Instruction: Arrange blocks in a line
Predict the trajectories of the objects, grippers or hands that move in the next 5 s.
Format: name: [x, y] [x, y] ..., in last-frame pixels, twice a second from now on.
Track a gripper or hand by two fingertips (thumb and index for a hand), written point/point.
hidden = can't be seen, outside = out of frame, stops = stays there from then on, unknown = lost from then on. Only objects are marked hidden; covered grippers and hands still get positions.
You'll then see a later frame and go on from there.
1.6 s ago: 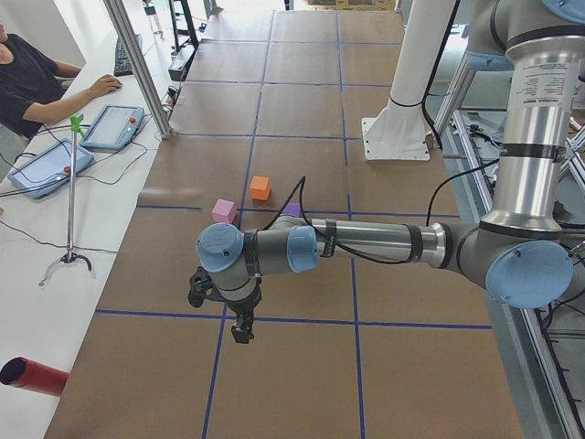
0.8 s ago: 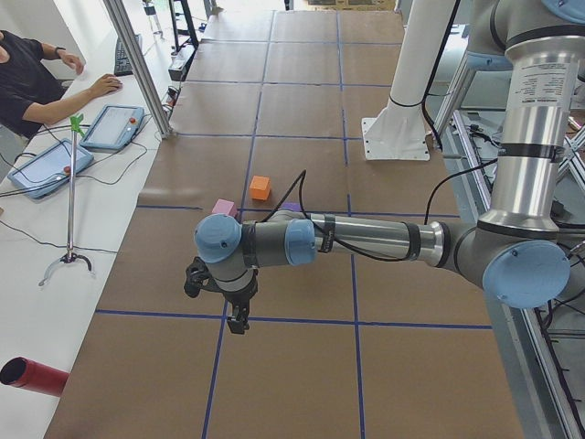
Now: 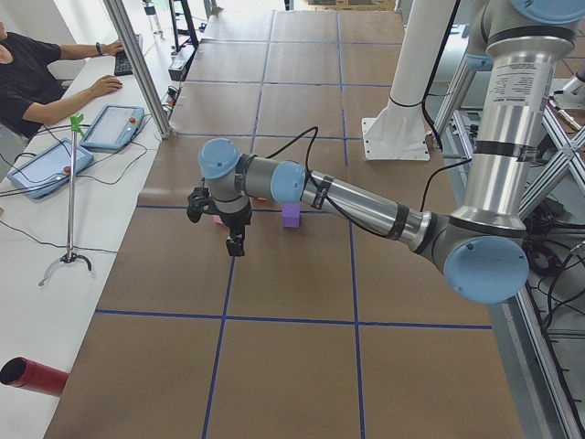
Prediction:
hand with wristwatch on the left: [119, 53]/[125, 48] [119, 53]/[126, 48] [119, 53]/[126, 48] [119, 53]/[126, 48] [119, 53]/[126, 48] [119, 53]/[126, 48] [119, 53]/[126, 48] [105, 62]/[112, 58] [92, 71]/[98, 69] [86, 75]/[92, 74] [86, 75]/[92, 73]
robot's left gripper: [237, 231]/[243, 204] [241, 181]/[246, 159] [256, 175]/[261, 156] [260, 184]/[266, 165] [260, 190]/[265, 171] [258, 193]/[263, 175] [258, 196]/[264, 178] [259, 195]/[264, 178] [255, 191]/[259, 180] [254, 175]/[258, 163] [256, 189]/[260, 176]

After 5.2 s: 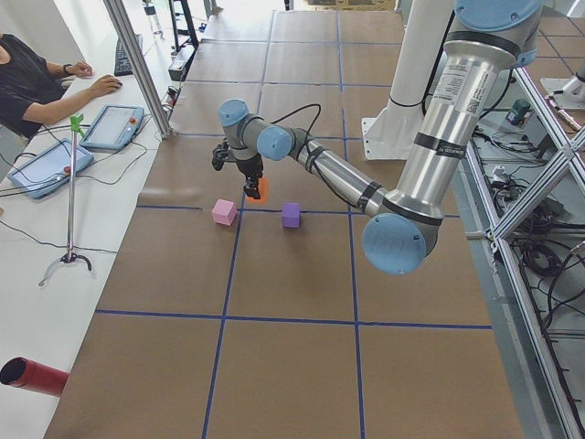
orange cube: [257, 190] [250, 203] [254, 206] [256, 208] stops
robot's left gripper: [257, 198]/[260, 186] [251, 212]/[253, 198] [256, 211]/[258, 199] [256, 219]/[258, 206] [254, 225]/[256, 212] [254, 222]/[256, 209] [255, 223]/[258, 207] [255, 224]/[258, 203] [250, 214]/[253, 193] [234, 205]/[238, 182] [223, 253]/[232, 225]

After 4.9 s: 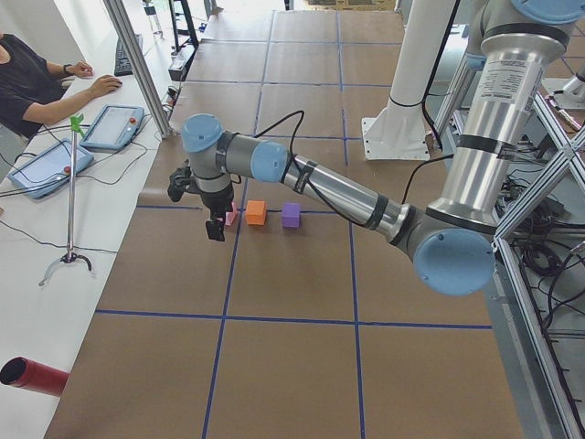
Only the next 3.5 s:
robot's left gripper: [221, 238]/[229, 212] [241, 322]/[249, 287] [257, 359]/[263, 323] [249, 344]/[254, 308] [249, 333]/[252, 298] stops

